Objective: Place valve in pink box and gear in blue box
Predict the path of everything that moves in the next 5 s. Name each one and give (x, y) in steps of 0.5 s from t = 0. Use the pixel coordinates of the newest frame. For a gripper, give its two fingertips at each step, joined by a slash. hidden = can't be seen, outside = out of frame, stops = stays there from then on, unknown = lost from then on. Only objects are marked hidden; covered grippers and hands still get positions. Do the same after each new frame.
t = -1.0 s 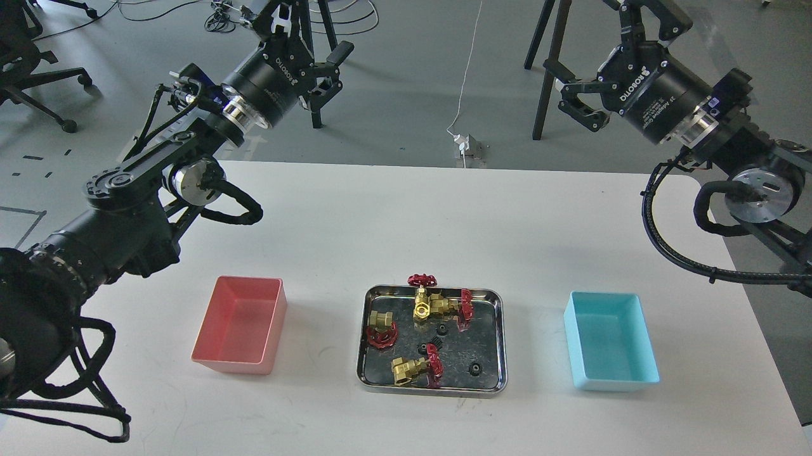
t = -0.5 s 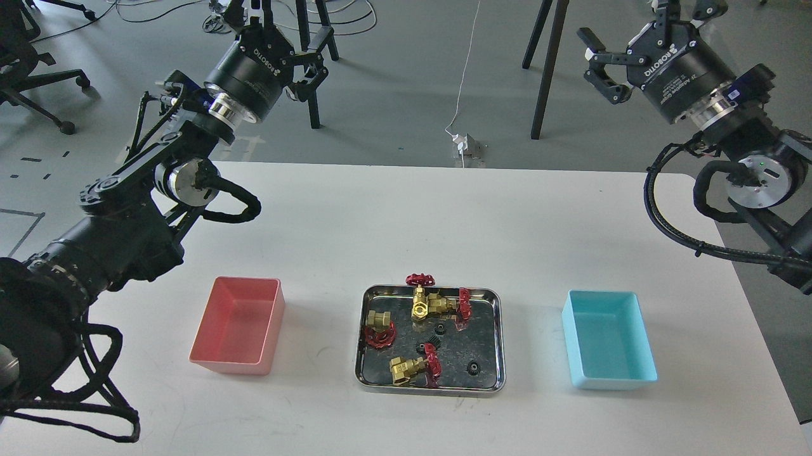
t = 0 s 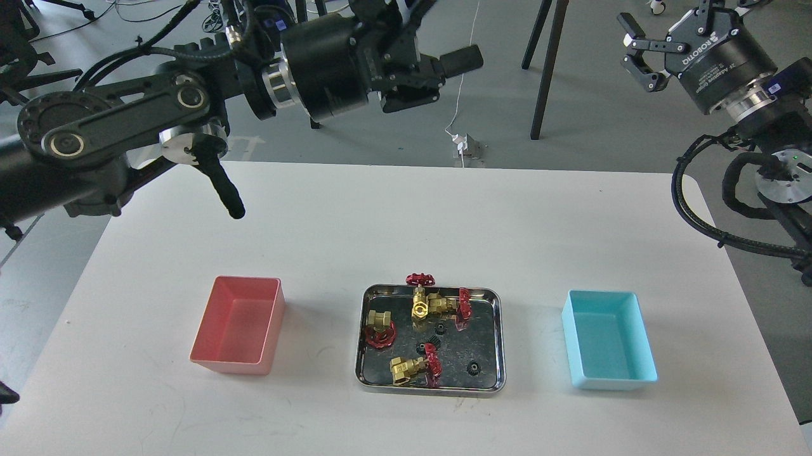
brass valve with red handwheel: (378, 329) (378, 329) (378, 329) (378, 329) (378, 329) (386, 313) (329, 236) (261, 288) (245, 303) (243, 310) (244, 316)
robot's left gripper: outside/(470, 54) (386, 276)/(363, 234) (373, 347)/(359, 302) (376, 336)/(366, 306) (372, 334)/(367, 320) (373, 321)/(372, 316) (334, 236)/(331, 232) (250, 294)/(247, 290) (229, 308)/(226, 305) (224, 312)/(220, 308) (243, 327)/(222, 302)
robot's right gripper: outside/(622, 12) outside/(598, 34) outside/(566, 35) outside/(569, 45) outside/(568, 48) outside/(570, 53) outside outside outside outside/(572, 11) outside/(579, 12)

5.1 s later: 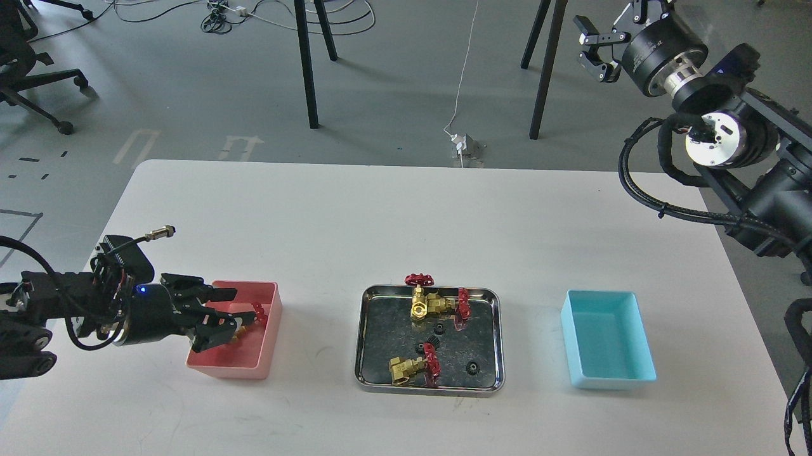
small black gear: (473, 369) (473, 369) (473, 369) (473, 369) (473, 369) (473, 369) (473, 369) (473, 369) (470, 366) (475, 357) (576, 316)
robot's left gripper: (243, 327)/(221, 301) (282, 89)/(257, 100) outside/(375, 37) outside/(385, 60) (370, 13)/(408, 82) (378, 21)/(415, 89) (377, 24)/(414, 91) (378, 26)/(414, 93) (381, 29)/(418, 96) (385, 34)/(422, 100) (413, 39)/(447, 106)
robot's right gripper: outside/(579, 15) (446, 140)/(481, 149) (495, 369)/(508, 321) (472, 373)/(477, 345) (481, 378)/(485, 352) (474, 378)/(479, 352) (472, 376)/(476, 355) (471, 378)/(474, 360) (473, 369)/(474, 364) (467, 340)/(467, 338) (572, 313)/(574, 311)

